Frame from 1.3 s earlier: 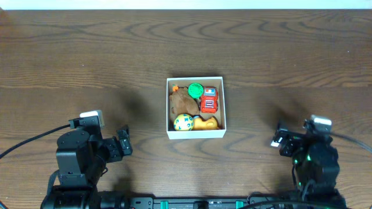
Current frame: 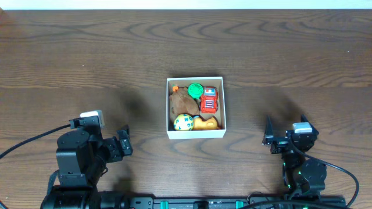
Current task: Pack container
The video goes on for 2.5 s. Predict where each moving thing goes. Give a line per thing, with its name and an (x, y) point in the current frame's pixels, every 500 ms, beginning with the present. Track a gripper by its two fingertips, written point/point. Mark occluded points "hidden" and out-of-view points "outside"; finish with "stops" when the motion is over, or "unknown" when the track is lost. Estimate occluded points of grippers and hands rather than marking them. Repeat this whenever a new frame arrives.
robot's left gripper: (94, 131)/(126, 127) (96, 137)/(128, 133) (101, 119)/(131, 119) stops

